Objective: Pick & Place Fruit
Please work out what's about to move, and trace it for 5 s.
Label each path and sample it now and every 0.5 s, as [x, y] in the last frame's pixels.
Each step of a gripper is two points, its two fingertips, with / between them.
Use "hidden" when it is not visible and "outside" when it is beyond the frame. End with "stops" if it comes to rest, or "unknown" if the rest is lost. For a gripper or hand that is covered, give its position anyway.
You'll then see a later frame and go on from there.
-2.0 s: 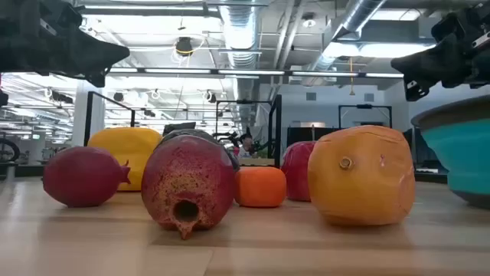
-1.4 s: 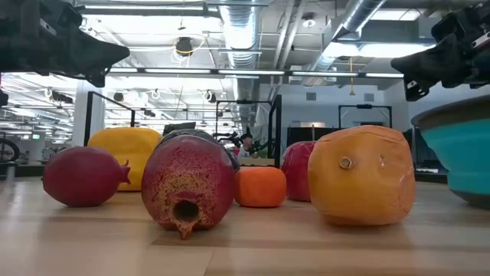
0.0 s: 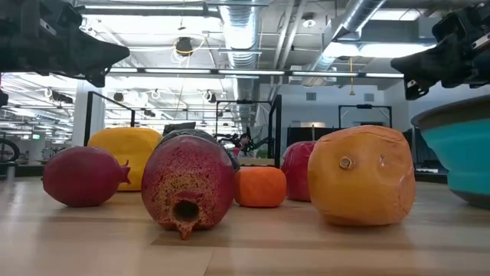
teal collapsible bowl: [461, 150] [461, 150] [461, 150] [461, 150] [461, 150] [463, 144] [333, 55] [247, 34] [212, 71] [177, 108] [166, 129]
robot's left gripper: [129, 54]/[129, 54] [129, 50]/[129, 50] [129, 45]/[129, 45] [130, 48]/[130, 48] [132, 48]/[132, 48] [133, 49]/[133, 49] [133, 47]/[133, 47] [129, 44]/[129, 44] [127, 41]/[127, 41] stops
robot's right gripper: [392, 66]/[391, 66] outside outside [425, 39]/[412, 57] [446, 123]/[408, 133] [445, 147]/[442, 148] [330, 37]/[329, 40] [214, 39]/[214, 40] [202, 102]/[203, 104] [199, 116]/[201, 118] [200, 121]/[204, 125]

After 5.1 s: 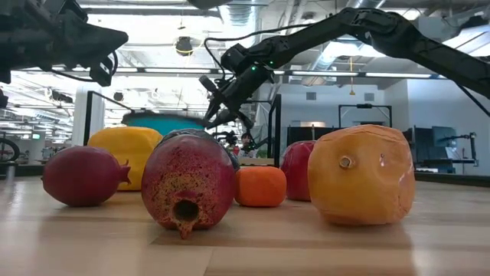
yellow bell pepper: [125, 159] [125, 159] [125, 159] [125, 159] [125, 159] [124, 159] [122, 159] [124, 151] [140, 117] [158, 117] [176, 118]
robot's left gripper: [128, 39]/[128, 39] [128, 38]/[128, 38] [126, 29]/[126, 29] [163, 42]/[162, 41] [184, 84]/[160, 71] [161, 145]/[138, 145] [151, 151]/[132, 148] [145, 157]/[127, 157] [175, 81]/[173, 72] [178, 71]/[194, 70] [170, 108]/[187, 110]
robot's right gripper: [202, 123]/[207, 127] [202, 104]/[207, 108] [216, 36]/[218, 39] [234, 41]/[238, 45] [230, 44]/[234, 50] [234, 35]/[238, 41] [234, 34]/[238, 41] [234, 34]/[238, 41] [233, 33]/[237, 40] stops

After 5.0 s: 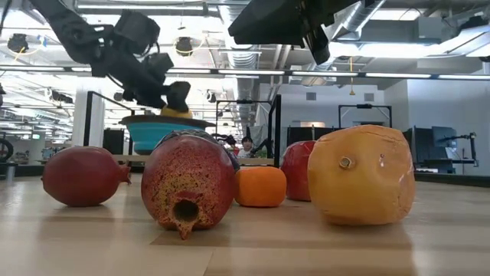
robot's left gripper: [170, 108]/[187, 110] [171, 120]/[188, 123] [169, 121]/[188, 126] [172, 116]/[190, 121] [171, 120]/[190, 124] [174, 102]/[191, 108] [173, 64]/[174, 55] [89, 57]/[40, 35] outside outside outside
robot's right gripper: [230, 34]/[234, 41] [229, 34]/[233, 40] [227, 30]/[231, 37] [227, 30]/[231, 37] [227, 30]/[231, 37] [227, 31]/[231, 37] [225, 36]/[229, 42] [225, 38]/[229, 43] [221, 35]/[225, 40] [219, 26]/[223, 32] [217, 22]/[222, 28]

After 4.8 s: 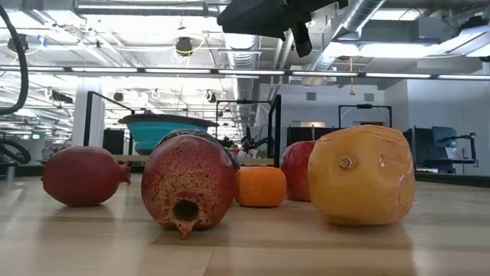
dark round fruit: hidden [49, 51] [159, 67] [185, 107] hidden hidden hidden hidden hidden hidden hidden
small red pomegranate: [83, 176] [83, 176] [83, 176] [83, 176] [83, 176] [83, 176] [83, 176] [83, 176] [83, 176] [83, 176] [115, 144]
robot's left gripper: outside outside [187, 73]/[189, 64] [180, 117]/[188, 117] [183, 131]/[193, 132] [183, 131]/[194, 132] [194, 67]/[199, 59] [155, 61]/[131, 43] [117, 160]/[65, 133] [120, 191]/[82, 174] [133, 160]/[116, 154]
robot's right gripper: [218, 23]/[222, 29] [218, 23]/[222, 29] [223, 27]/[227, 33] [222, 26]/[226, 32] [222, 26]/[226, 32] [220, 22]/[225, 28] [220, 23]/[225, 29] [234, 23]/[238, 29] stops

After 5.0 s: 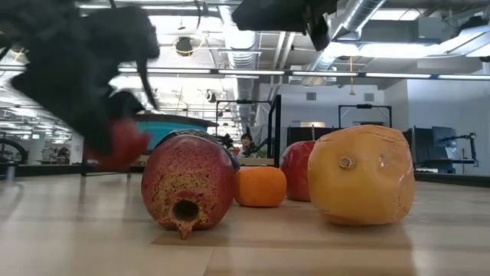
small red pomegranate: [115, 144] hidden hidden hidden hidden [191, 111] [184, 82] [182, 77] [182, 76] [193, 67] [190, 80]
robot's left gripper: [133, 160]/[116, 154] [173, 49]/[170, 46] [161, 82]/[151, 79] [192, 152]/[179, 155] [195, 167]/[186, 173] [200, 105]/[193, 107] [193, 67]/[188, 69] [193, 67]/[188, 70] [193, 67]/[188, 70] [161, 95]/[152, 95] [125, 132]/[120, 125]
robot's right gripper: [233, 24]/[236, 30] [199, 12]/[212, 38] [208, 54]/[231, 84] [211, 52]/[232, 80] [203, 64]/[227, 93] [199, 91]/[224, 119] [181, 50]/[200, 85] [169, 51]/[186, 88] [164, 60]/[175, 89] [193, 56]/[202, 73] [181, 78]/[190, 83]

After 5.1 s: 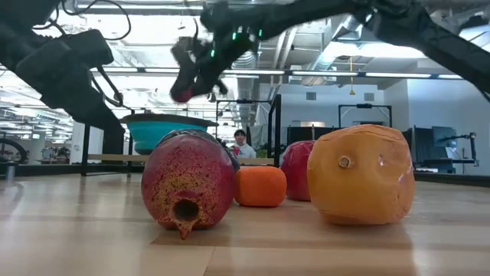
green grapes in black net: [195, 167] [195, 167] [195, 167] [195, 167] [195, 167] [195, 167] [195, 167] [196, 166] [197, 163] [191, 145] [162, 79]
robot's left gripper: [124, 132]/[119, 124] [128, 128]/[123, 118] [129, 127]/[124, 116] [128, 127]/[122, 117] [127, 127]/[120, 116] [139, 97]/[129, 80] [210, 78]/[186, 53] [207, 135]/[148, 129] [217, 155]/[166, 155] [214, 159]/[165, 153] [184, 76]/[147, 49]
robot's right gripper: [173, 91]/[182, 96] [168, 120]/[178, 125] [169, 127]/[183, 132] [175, 120]/[189, 124] [202, 57]/[209, 55] [286, 45]/[288, 48] [299, 54]/[303, 59] [288, 77]/[292, 82] [286, 78]/[290, 83] [285, 77]/[289, 81] [272, 70]/[277, 75]

